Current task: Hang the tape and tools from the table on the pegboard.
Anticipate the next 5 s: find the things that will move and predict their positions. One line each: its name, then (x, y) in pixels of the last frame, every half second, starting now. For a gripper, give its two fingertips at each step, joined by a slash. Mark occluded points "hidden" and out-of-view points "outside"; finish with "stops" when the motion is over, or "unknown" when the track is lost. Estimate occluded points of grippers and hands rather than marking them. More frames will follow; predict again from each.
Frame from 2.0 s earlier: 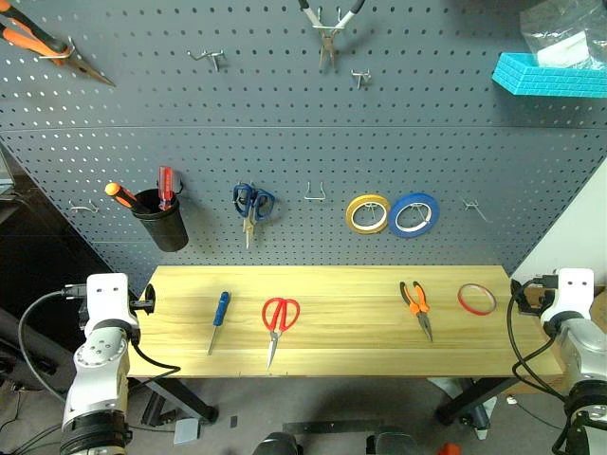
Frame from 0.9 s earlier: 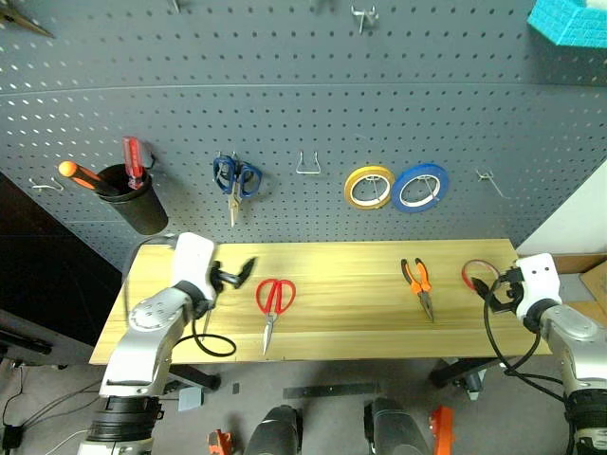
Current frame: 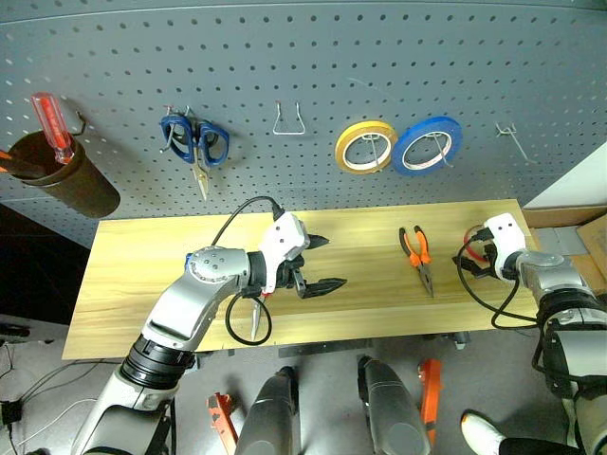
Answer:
red tape roll: (483, 244) (480, 250) (502, 239) (540, 165) (517, 151) (493, 151) (490, 145) stops
orange and black pliers: (417, 257) (420, 259) (418, 256) (417, 255) (415, 254) (415, 254) (413, 253) (410, 249) (406, 246) (380, 234) (343, 172)
left gripper: (330, 241)/(347, 281) (332, 252)/(348, 294) (372, 246)/(383, 298) (393, 225)/(407, 280) (391, 216)/(406, 270) (360, 220)/(374, 270) (311, 240)/(318, 283) (309, 235)/(317, 278) (305, 234)/(315, 276) (274, 230)/(295, 267) (237, 213)/(268, 244)
right gripper: (453, 258)/(487, 246) (466, 260)/(475, 255) (477, 254)/(485, 251) (502, 181)/(510, 177) (482, 173)/(499, 168) (437, 223)/(483, 214) (400, 256)/(434, 252) (399, 251)/(421, 249) (398, 247)/(410, 246) (371, 236)/(385, 235) (329, 176)/(347, 176)

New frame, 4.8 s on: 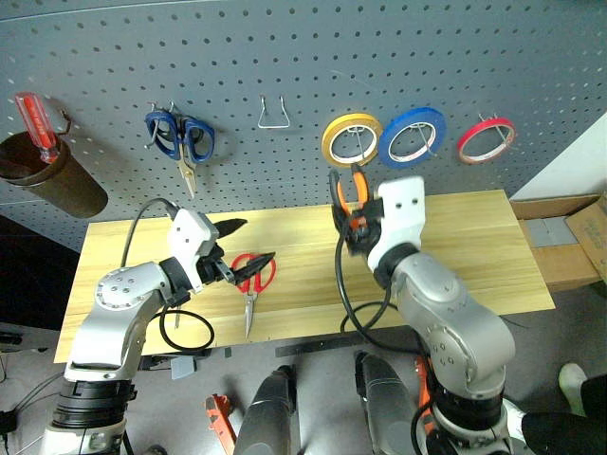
red tape roll: (486, 140) (489, 145) (481, 153) (477, 159) (477, 159) (476, 159) (475, 160) (474, 162) stops
orange and black pliers: (353, 204) (327, 123) (276, 77) (254, 55) (268, 69) (274, 89) (279, 99) (284, 110) (281, 117) stops
left gripper: (249, 221)/(276, 253) (220, 200)/(255, 231) (205, 189)/(244, 218) (200, 178)/(241, 205) (210, 170)/(250, 198) (215, 175)/(254, 203) (218, 202)/(255, 225) (221, 229)/(256, 248) (216, 266)/(252, 279) (224, 290)/(260, 298) (237, 298)/(255, 301)
right gripper: (341, 209)/(358, 208) (310, 128)/(330, 130) (256, 86)/(280, 89) (232, 63)/(258, 67) (247, 71)/(271, 78) (259, 101)/(283, 103) (281, 155)/(308, 147) (303, 210)/(334, 190) (318, 266)/(348, 237) (308, 283)/(336, 250) (305, 291)/(332, 256)

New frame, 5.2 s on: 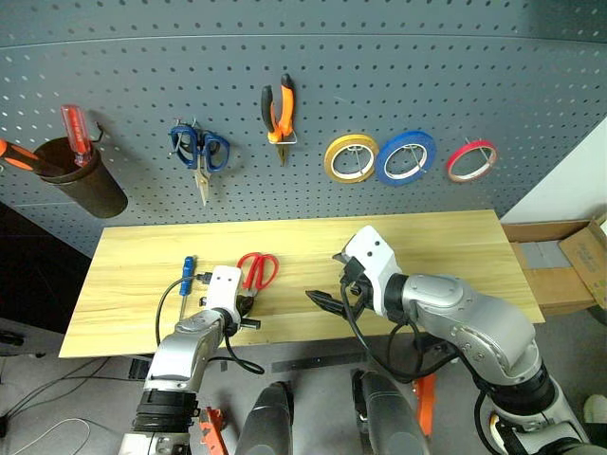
orange and black pliers: (280, 118) (280, 118) (283, 118) (285, 118) (286, 118) (284, 118) (278, 119) (273, 118) (269, 115) (266, 112) (276, 115)
red-handled scissors: (253, 285) (235, 270) (216, 229) (197, 189) (199, 173) (203, 172) (192, 167) (188, 169) (184, 167) (180, 166) (193, 165)
blue screwdriver: (186, 286) (185, 286) (187, 287) (188, 288) (189, 288) hidden hidden (178, 288) (171, 284) (164, 280) (154, 210)
left gripper: (243, 297)/(250, 299) (226, 286)/(232, 287) (208, 249)/(216, 250) (191, 212)/(199, 214) (193, 197)/(201, 199) (197, 208)/(220, 214) (173, 242)/(218, 251) (153, 274)/(189, 276) (157, 273)/(179, 275) (161, 272)/(170, 273) (148, 205)/(163, 206)
right gripper: (305, 291)/(333, 256) (312, 271)/(336, 226) (318, 271)/(335, 220) (323, 270)/(335, 215) (316, 252)/(330, 194) (304, 227)/(325, 168) (293, 241)/(319, 193) (271, 260)/(301, 222) (262, 266)/(289, 222) (253, 272)/(276, 223) (246, 257)/(260, 197)

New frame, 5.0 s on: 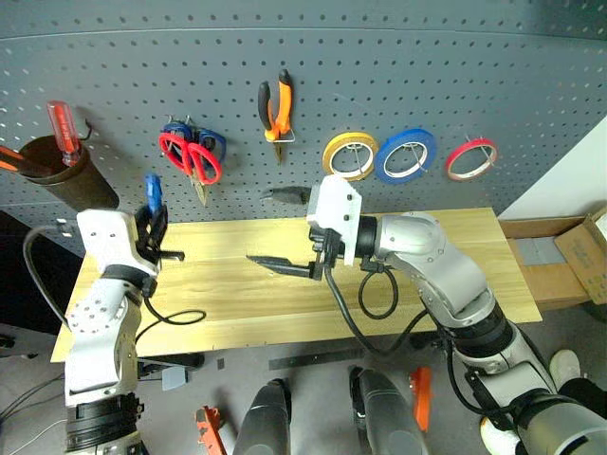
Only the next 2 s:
red tape roll: (471, 159) (468, 165) (462, 168) (455, 173) (448, 187)
orange and black pliers: (276, 115) (279, 120) (277, 126) (275, 133) (281, 153)
red-handled scissors: (193, 165) (194, 168) (194, 173) (192, 177) (206, 192)
blue screwdriver: (154, 210) (40, 71) hidden hidden hidden
left gripper: (148, 205)/(163, 206) (29, 66)/(55, 63) (3, 75)/(31, 64) (0, 100)/(38, 87) (89, 62)/(159, 82)
right gripper: (246, 257)/(260, 197) (234, 225)/(250, 157) (224, 215)/(241, 145) (219, 210)/(236, 139) (264, 201)/(285, 134)

